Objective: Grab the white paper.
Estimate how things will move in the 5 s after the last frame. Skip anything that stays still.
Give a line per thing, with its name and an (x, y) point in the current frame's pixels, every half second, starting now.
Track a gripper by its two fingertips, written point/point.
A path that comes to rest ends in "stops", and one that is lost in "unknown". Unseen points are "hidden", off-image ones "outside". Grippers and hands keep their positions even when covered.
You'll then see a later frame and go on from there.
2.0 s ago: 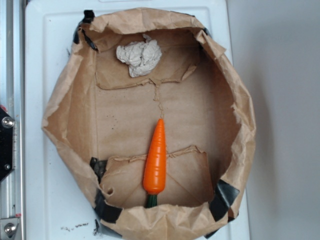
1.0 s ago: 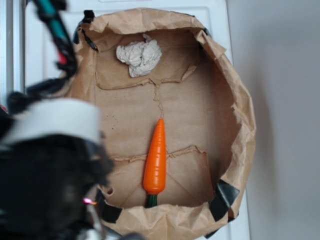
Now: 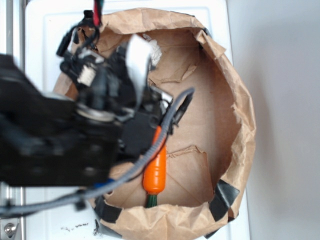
black robot gripper: (95, 70)/(162, 107) (97, 72)/(164, 110) (122, 73)/(194, 95) (117, 65)/(185, 93) (98, 53)/(167, 81) (104, 49)/(172, 73) (110, 46)/(178, 64) (114, 40)/(181, 57) (119, 44)/(174, 60) (129, 52)/(158, 62) (131, 54)/(155, 63)

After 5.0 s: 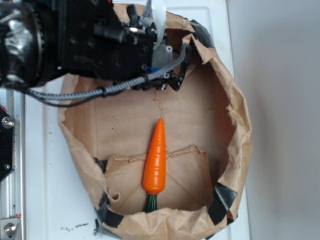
crumpled white paper: hidden hidden hidden (151, 47) (151, 47) (150, 48) (150, 48) (150, 48) (150, 48) (153, 48) (161, 47)
black robot gripper: (131, 54)/(155, 63) (116, 47)/(174, 67) (116, 50)/(175, 71) (123, 47)/(181, 64) (125, 45)/(181, 63) (106, 77)/(153, 103) (87, 73)/(140, 103) (99, 65)/(154, 92) (110, 61)/(166, 86) (131, 57)/(186, 82) (142, 52)/(197, 79)

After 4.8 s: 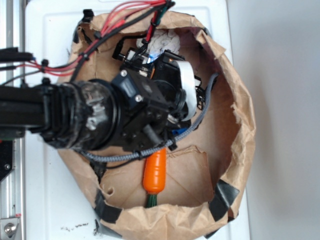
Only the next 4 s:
black robot gripper: (141, 53)/(195, 80) (145, 51)/(200, 77) (131, 61)/(183, 90) (138, 43)/(191, 71) (141, 31)/(194, 61) (141, 38)/(182, 61) (141, 54)/(175, 72) (142, 81)/(175, 99) (142, 97)/(175, 115)

